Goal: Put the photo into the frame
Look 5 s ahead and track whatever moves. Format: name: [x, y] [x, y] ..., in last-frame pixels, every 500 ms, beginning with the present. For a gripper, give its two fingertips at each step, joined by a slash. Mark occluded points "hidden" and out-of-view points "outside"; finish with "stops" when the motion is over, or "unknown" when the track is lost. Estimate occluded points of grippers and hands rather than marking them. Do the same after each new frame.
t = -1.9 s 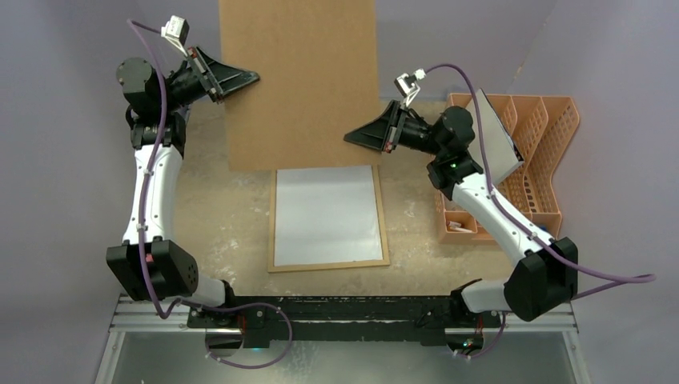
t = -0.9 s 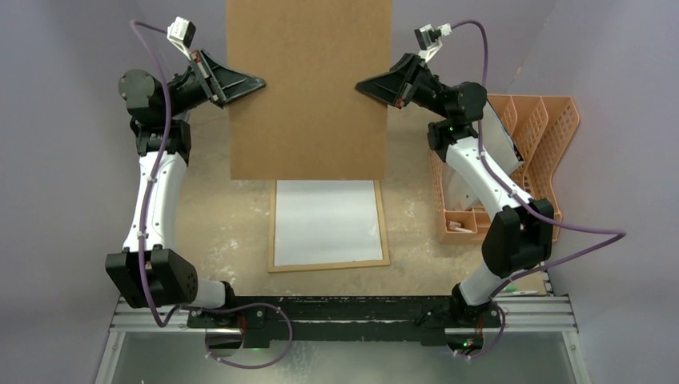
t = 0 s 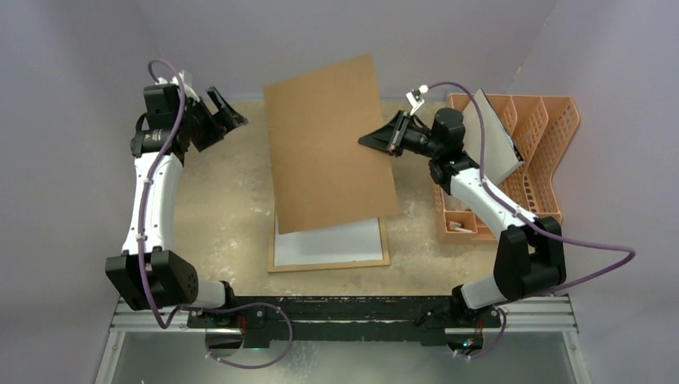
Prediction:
brown backing board: [329, 146] [328, 181] [326, 190] [322, 192] [322, 194] [323, 197] [324, 199] stops
robot's left gripper: [223, 135]/[245, 120] [236, 181]/[256, 165] [253, 202]/[267, 187] [266, 205]/[275, 194] stops
robot's right gripper: [359, 139]/[359, 139] [351, 169]/[351, 169] [348, 179]/[348, 179] [346, 181]/[346, 181] [345, 184]/[345, 185] [342, 193]/[353, 199] [351, 199]/[362, 203] [354, 196]/[369, 200] [361, 194]/[377, 199] [365, 186]/[382, 191] [349, 169]/[361, 174]

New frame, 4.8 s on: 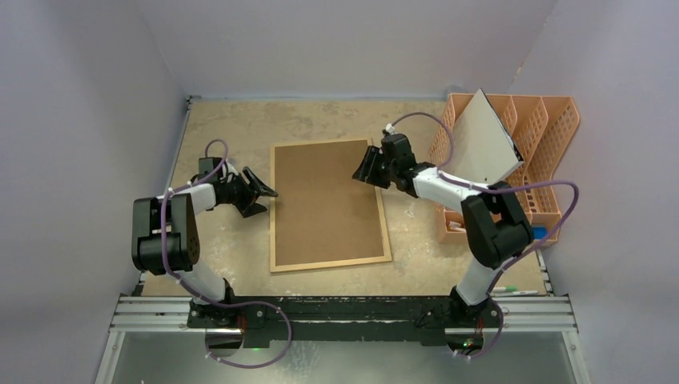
brown backing board: [327, 203] [327, 203] [327, 203] [327, 203] [327, 203] [328, 203] [328, 201] [327, 203] [318, 200] [312, 193] [312, 194]
wooden picture frame: [327, 204] [327, 204] [327, 204] [327, 204] [327, 203] [328, 203] [328, 201] [327, 203] [318, 200] [312, 193] [312, 194]
robot's left gripper: [266, 207]/[276, 194] [265, 205]/[275, 191] [251, 209]/[266, 195] [257, 247]/[280, 231] [280, 270]/[305, 260] [290, 277]/[315, 269] [282, 269]/[309, 263] [262, 248]/[287, 236] [241, 220]/[264, 204] [238, 184]/[259, 171] [238, 184]/[259, 171]
robot's right gripper: [354, 176]/[366, 179] [346, 170]/[358, 174] [338, 118]/[352, 121] [339, 131]/[359, 127] [337, 138]/[355, 132] [337, 139]/[355, 132] [346, 139]/[363, 135] [367, 153]/[382, 154] [362, 169]/[381, 171] [362, 188]/[386, 190] [368, 189]/[387, 191]

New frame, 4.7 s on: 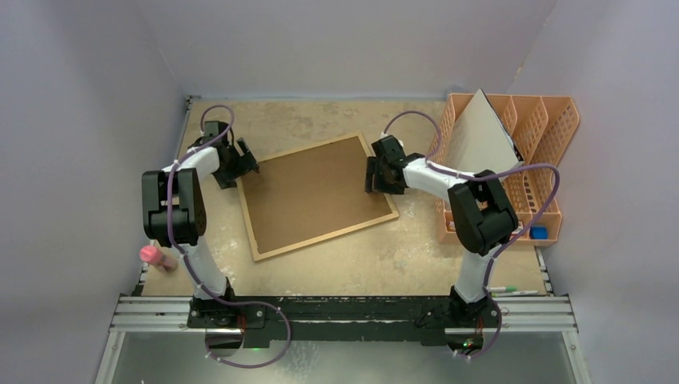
brown backing board: [312, 194] [312, 194] [312, 194] [313, 193] [314, 193] [316, 192] [324, 195] [332, 197] [334, 197] [336, 196] [341, 198]
wooden picture frame: [312, 194] [312, 194] [312, 194] [313, 193] [314, 193] [316, 192] [324, 195] [332, 197] [334, 197] [336, 196] [341, 198]
robot's left gripper: [238, 184]/[259, 171] [236, 185]/[258, 173] [240, 154]/[263, 144] [253, 158]/[273, 151] [253, 158]/[273, 152] [254, 176]/[273, 169] [270, 222]/[287, 213] [274, 237]/[293, 226] [263, 220]/[280, 208] [279, 206]/[286, 200] [284, 207]/[287, 205]
robot's right gripper: [367, 190]/[387, 192] [364, 183]/[386, 185] [351, 201]/[366, 199] [353, 240]/[366, 236] [350, 234]/[364, 232] [355, 210]/[371, 210] [366, 180]/[382, 183] [372, 179]/[394, 185] [326, 173]/[348, 176] [300, 168]/[314, 168] [297, 166]/[309, 165]

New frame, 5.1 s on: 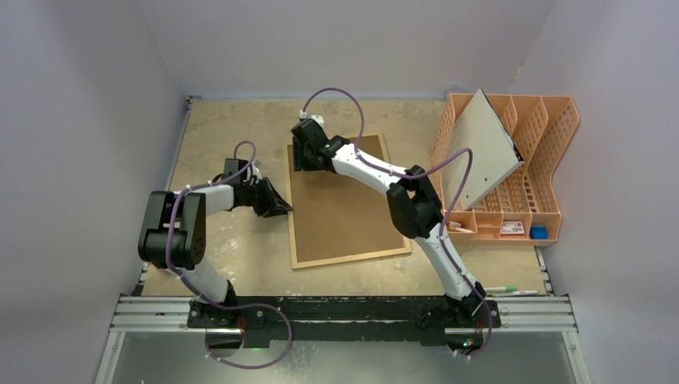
robot's right gripper: [298, 165]/[311, 165] [296, 166]/[314, 164] [289, 169]/[310, 166] [290, 171]/[309, 167] [291, 173]/[309, 168] [294, 175]/[308, 171] [293, 175]/[307, 171] [290, 175]/[308, 171] [294, 175]/[310, 172] [296, 177]/[308, 174] [302, 179]/[312, 176]

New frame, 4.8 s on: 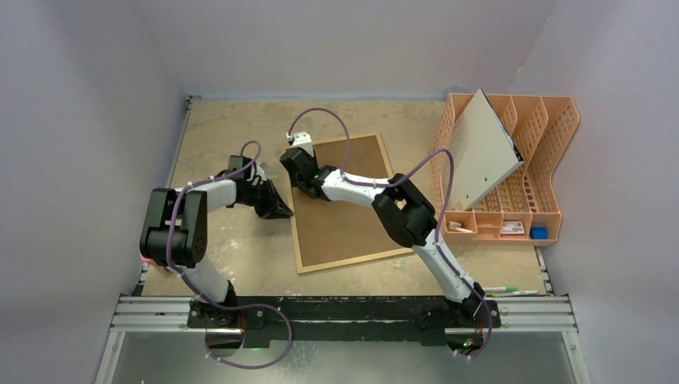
robot's right gripper: [301, 179]/[311, 177] [301, 185]/[311, 182] [299, 234]/[316, 227] [299, 239]/[314, 231] [301, 239]/[314, 232] [301, 239]/[314, 232] [300, 240]/[314, 232] [299, 240]/[312, 233] [297, 239]/[308, 233] [301, 238]/[309, 233] [306, 240]/[320, 233]

